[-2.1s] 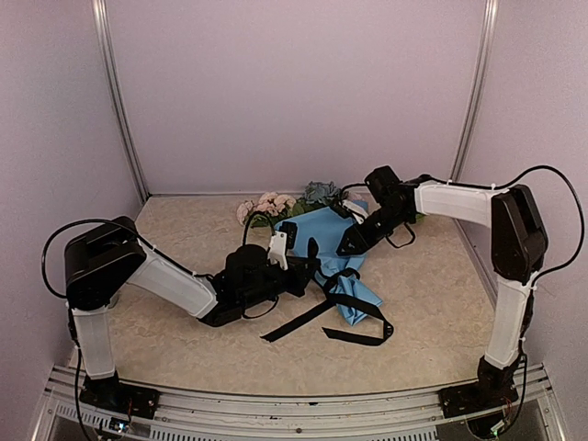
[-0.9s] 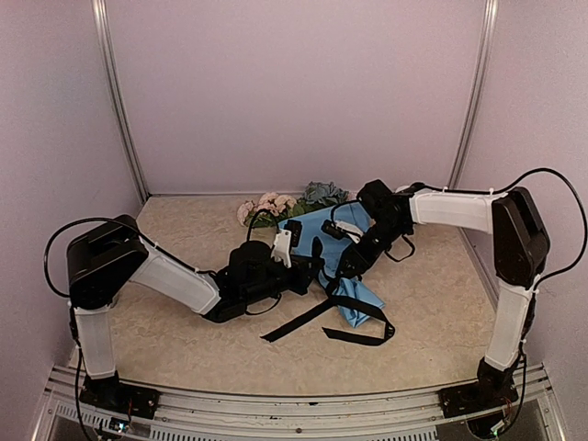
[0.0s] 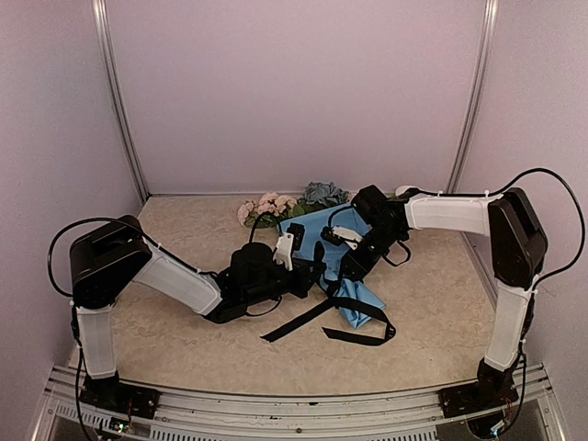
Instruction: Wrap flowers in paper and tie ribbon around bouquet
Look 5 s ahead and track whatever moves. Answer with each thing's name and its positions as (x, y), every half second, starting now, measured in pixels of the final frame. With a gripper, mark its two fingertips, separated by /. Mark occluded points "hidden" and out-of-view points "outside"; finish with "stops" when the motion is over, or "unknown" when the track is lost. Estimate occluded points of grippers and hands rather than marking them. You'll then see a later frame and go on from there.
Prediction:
robot's left gripper: (324, 266)/(324, 266) (325, 264)/(325, 264) (320, 267)/(321, 268) (272, 283)/(300, 281) (296, 249)/(315, 252) (285, 277)/(306, 283) (303, 301)/(314, 307) (310, 313)/(310, 313) (311, 315)/(311, 315) (310, 315)/(310, 315) (304, 309)/(315, 319)
robot's right gripper: (340, 280)/(345, 275) (341, 274)/(341, 274) (343, 270)/(344, 269) (345, 268)/(349, 266) (339, 269)/(344, 264) (341, 281)/(347, 275) (344, 285)/(349, 278) (341, 289)/(347, 281) (338, 290)/(340, 287) (334, 281)/(334, 281) (335, 266)/(335, 266)

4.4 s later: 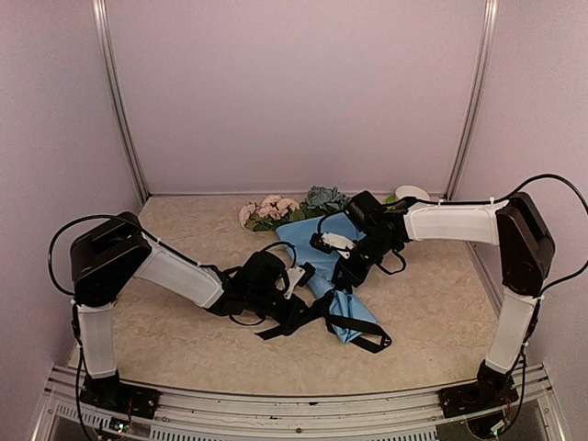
black ribbon: (329, 318) (327, 315) (325, 313) (323, 311) (321, 311) (319, 311) stops
robot's left gripper: (310, 314)/(310, 314) (305, 312)/(314, 320) (318, 260)/(328, 270) (327, 275)/(331, 280) (325, 275)/(325, 275) (325, 270)/(325, 270) (325, 271)/(326, 271) (325, 272)/(326, 272) (327, 275)/(327, 275) (329, 276)/(329, 276) (329, 278)/(330, 280)
robot's right gripper: (334, 282)/(334, 282) (335, 267)/(335, 266) (332, 267)/(332, 267) (330, 263)/(330, 263) (331, 266)/(335, 263) (332, 293)/(339, 283) (328, 337)/(335, 320) (328, 320)/(328, 319) (328, 281)/(328, 281) (333, 271)/(334, 271) (328, 281)/(328, 281)

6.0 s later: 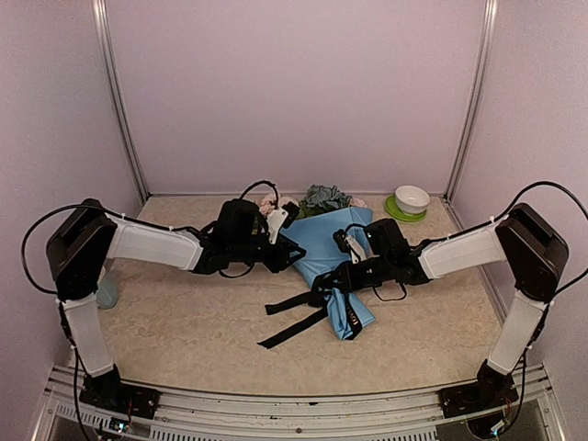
black ribbon: (316, 309) (323, 308) (326, 308) (327, 307) (328, 307) (328, 306) (328, 306) (327, 306) (325, 306) (326, 308) (329, 311)
robot's left gripper: (297, 249)/(304, 254) (306, 270)/(310, 273) (319, 262)/(328, 271) (324, 275)/(331, 281) (319, 272)/(331, 282) (320, 273)/(333, 285) (330, 264)/(340, 273) (327, 272)/(335, 279) (328, 276)/(328, 276) (343, 278)/(343, 278) (341, 295)/(341, 295)
robot's right gripper: (327, 282)/(327, 282) (328, 282)/(328, 282) (331, 281)/(331, 281) (336, 279)/(336, 279) (340, 284)/(340, 284) (341, 284)/(342, 284) (341, 286)/(341, 286) (339, 287)/(340, 287) (337, 286)/(337, 286) (338, 286)/(338, 286) (341, 286)/(343, 286)

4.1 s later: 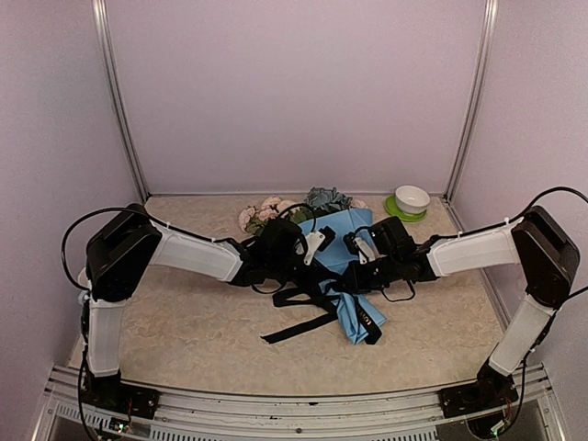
robot's left gripper: (330, 275)/(330, 275) (342, 286)/(342, 287) (341, 297)/(341, 297) (340, 301)/(340, 301) (337, 306)/(337, 306) (338, 305)/(338, 306) (339, 306)/(339, 306) (339, 306)/(339, 307) (338, 297)/(338, 298) (324, 283)/(334, 297) (316, 268)/(327, 280)
robot's right gripper: (336, 286)/(337, 286) (339, 286)/(339, 286) (342, 286)/(345, 287) (354, 287)/(360, 288) (337, 264)/(345, 263) (327, 287)/(333, 284) (329, 296)/(335, 291) (329, 293)/(329, 293) (330, 280)/(330, 280) (332, 275)/(333, 275) (332, 272)/(332, 272)

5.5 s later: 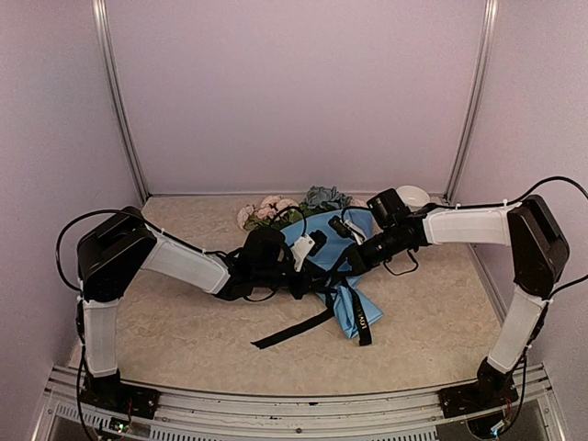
robot's left gripper: (325, 274)/(328, 277) (328, 267)/(328, 267) (336, 262)/(337, 262) (340, 258)/(341, 258) (339, 259)/(341, 261) (304, 243)/(319, 258) (285, 252)/(298, 271) (305, 235)/(312, 257) (307, 248)/(311, 271) (313, 236)/(317, 260) (320, 260)/(320, 260)
robot's right gripper: (332, 273)/(332, 273) (339, 276)/(345, 274) (342, 264)/(351, 258) (340, 264)/(346, 260) (341, 268)/(341, 268) (350, 265)/(350, 265) stops

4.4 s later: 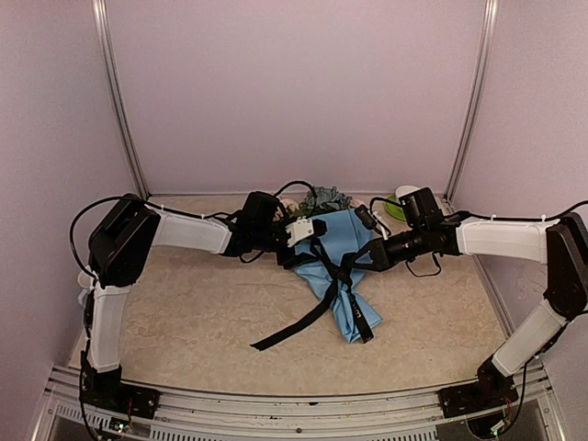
robot's left gripper: (313, 236)/(317, 261) (321, 257)/(321, 259) (311, 270)/(311, 270) (306, 293)/(306, 293) (288, 299)/(288, 300) (285, 300)/(285, 300) (286, 301)/(286, 301) (288, 298)/(288, 298) (290, 298)/(290, 299) (288, 299)/(288, 299) (274, 294)/(274, 294)
robot's right gripper: (349, 263)/(350, 263) (350, 264)/(350, 264) (357, 259)/(357, 259) (369, 260)/(369, 260) (387, 275)/(388, 275) (381, 278)/(389, 280) (374, 262)/(395, 267) (376, 256)/(396, 263) (368, 276)/(382, 288) (369, 283)/(370, 283) (372, 269)/(372, 269)

